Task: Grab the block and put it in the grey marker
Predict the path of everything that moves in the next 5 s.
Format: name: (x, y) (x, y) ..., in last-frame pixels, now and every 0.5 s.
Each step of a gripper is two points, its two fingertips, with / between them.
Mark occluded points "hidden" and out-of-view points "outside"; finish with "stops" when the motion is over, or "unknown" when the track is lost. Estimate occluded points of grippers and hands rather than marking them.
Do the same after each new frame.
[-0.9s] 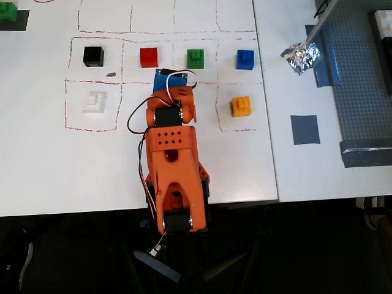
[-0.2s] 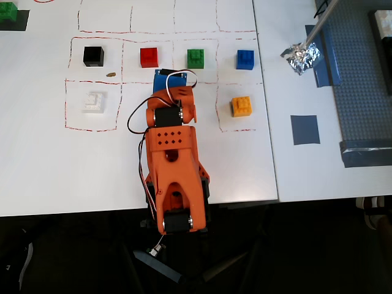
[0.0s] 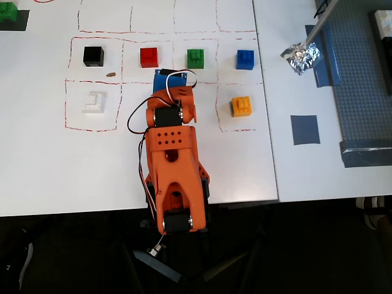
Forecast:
gripper: (171, 80)/(171, 80) (171, 86)/(171, 86) (181, 72)/(181, 72) (212, 79)/(212, 79) (222, 90)/(253, 81) (224, 100)/(262, 93) (224, 105)/(261, 100) (224, 113)/(255, 110) (227, 112)/(242, 110) (239, 111)/(249, 100) (287, 108)/(290, 92)

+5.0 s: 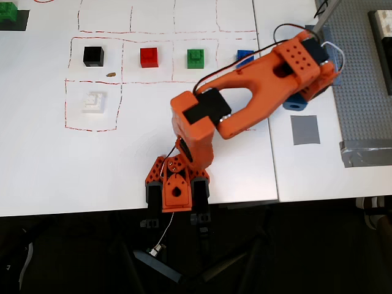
gripper: (287, 108)/(290, 92) (310, 133)/(309, 117) (306, 140)/(302, 124) (306, 143)/(300, 118) (297, 143)/(289, 106) (248, 108)/(247, 106) (200, 76)/(200, 76) (175, 62)/(175, 62) (170, 78)/(170, 78) stops

